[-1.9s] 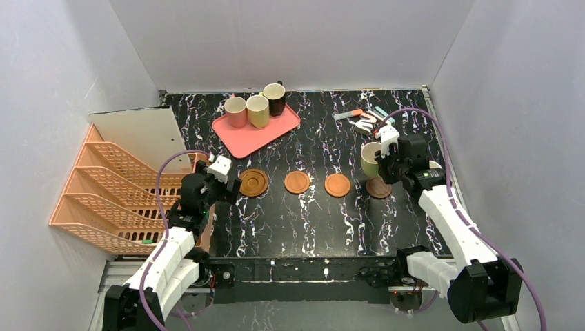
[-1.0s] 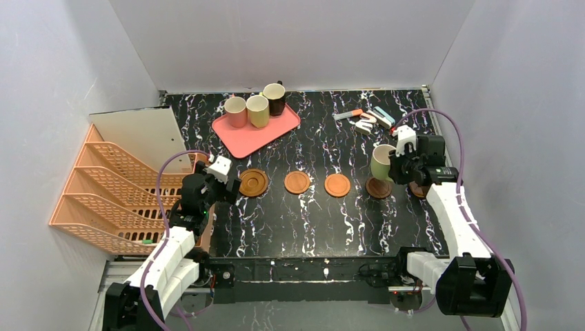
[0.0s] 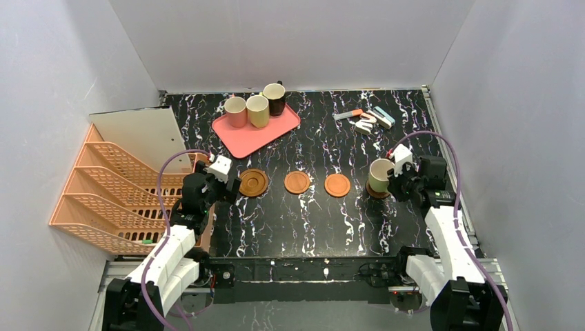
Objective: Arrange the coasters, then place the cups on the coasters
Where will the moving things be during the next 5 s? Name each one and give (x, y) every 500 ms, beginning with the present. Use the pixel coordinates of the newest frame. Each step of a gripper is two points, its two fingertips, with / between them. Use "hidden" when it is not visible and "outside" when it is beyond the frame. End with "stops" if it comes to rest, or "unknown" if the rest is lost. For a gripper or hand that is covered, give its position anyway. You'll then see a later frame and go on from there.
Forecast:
robot's left gripper: (213, 172)/(238, 183) (213, 172)/(238, 183) (213, 172)/(238, 183) (213, 172)/(238, 183) (213, 172)/(238, 183) (213, 172)/(238, 183) (213, 172)/(237, 183) (213, 142)/(238, 153) (225, 109)/(249, 115) (223, 114)/(247, 116) (219, 102)/(244, 101)
robot's right gripper: (389, 187)/(392, 186) (391, 188)/(394, 187) (389, 189)/(392, 188) (389, 188)/(392, 187) (389, 188)/(392, 187) (388, 187)/(394, 184) (384, 184)/(405, 173) (383, 163)/(407, 152) (362, 167)/(382, 154) (356, 171)/(376, 157) (357, 172)/(376, 158)

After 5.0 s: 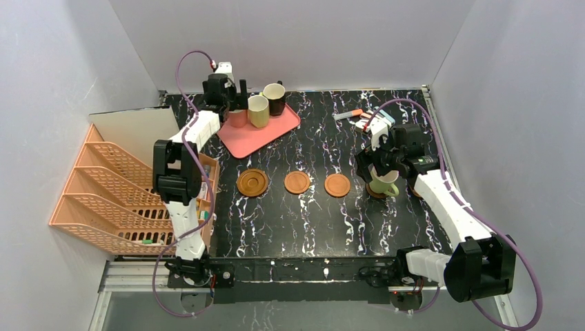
pink mug: (236, 112) (237, 112) (233, 118) (229, 123) (239, 123) (255, 130) (274, 178) (273, 213) stops
robot's left gripper: (219, 101)/(244, 100) (222, 104)/(245, 101) (222, 109)/(245, 106) (218, 120)/(238, 117) (222, 107)/(243, 111) (248, 120)/(261, 135) (275, 171)/(276, 193) (275, 204)/(273, 226) (271, 201)/(274, 224) stops
robot's right gripper: (357, 172)/(377, 158) (357, 172)/(376, 158) (357, 173)/(376, 159) (357, 173)/(377, 159) (356, 174)/(376, 160) (352, 176)/(370, 160) (342, 187)/(354, 167) (324, 216)/(325, 190) (305, 218)/(305, 192) (291, 220)/(290, 193) (285, 220)/(284, 193)

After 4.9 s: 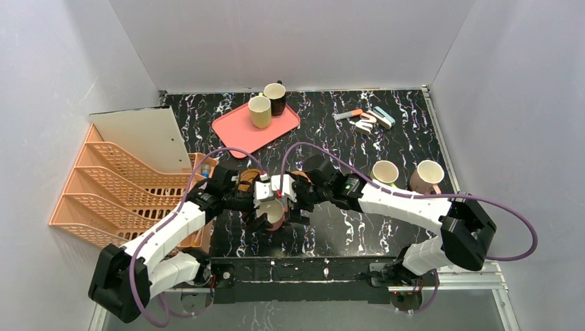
pink mug: (271, 215) (271, 215) (271, 215) (269, 218) (270, 218) (274, 214) (290, 189) (312, 162) (332, 158) (342, 161) (340, 163)
robot's left gripper: (271, 199)/(273, 226) (258, 179)/(265, 207) (244, 163)/(261, 185) (236, 156)/(257, 175) stops
robot's right gripper: (286, 220)/(285, 193) (287, 225)/(286, 202) (286, 225)/(285, 206) (283, 217)/(282, 214) (284, 218)/(284, 214) (288, 214)/(288, 210) (303, 192)/(303, 189) (324, 169)/(326, 166) (344, 166)/(346, 164) (353, 169)/(355, 166) (351, 171)/(353, 168)

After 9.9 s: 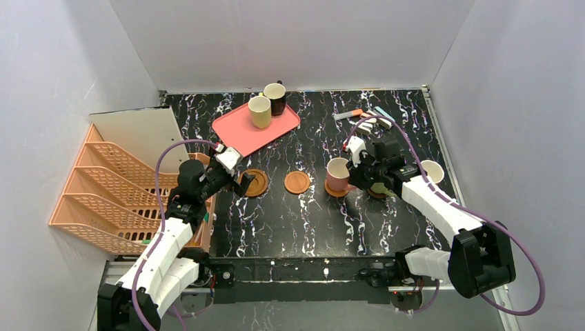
robot's left gripper: (235, 155)/(255, 175) (235, 155)/(255, 174) (235, 155)/(255, 174) (232, 154)/(253, 173) (232, 154)/(253, 173) (232, 154)/(253, 173) (232, 154)/(253, 173) (232, 154)/(253, 173) (232, 154)/(253, 173) (232, 154)/(253, 173) (231, 131)/(254, 148)
robot's right gripper: (349, 181)/(351, 178) (348, 181)/(352, 177) (344, 184)/(357, 169) (343, 181)/(359, 161) (345, 184)/(358, 167) (348, 184)/(355, 174) (351, 183)/(353, 179) (351, 182)/(353, 180) (352, 183)/(354, 181) (348, 189)/(360, 173) (347, 185)/(362, 164)

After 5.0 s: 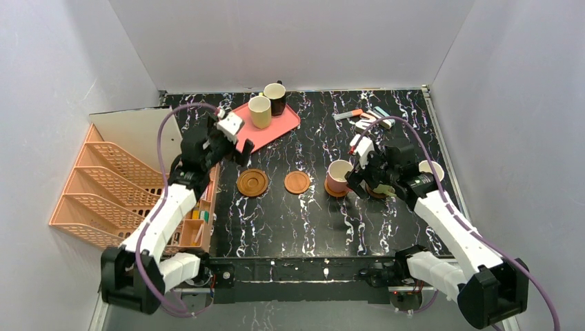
yellow mug: (260, 112) (260, 112) (260, 112) (260, 112) (260, 112) (261, 113) (260, 120) (269, 129) (275, 151) (275, 166) (277, 162)
robot's left gripper: (231, 128)/(254, 145) (238, 96)/(262, 104) (247, 104)/(270, 106) (247, 104)/(271, 107) (249, 106)/(272, 109) (251, 106)/(271, 110) (250, 115)/(269, 121) (262, 113)/(276, 128) (273, 140)/(276, 160) (274, 154)/(274, 173) (275, 150)/(276, 168)

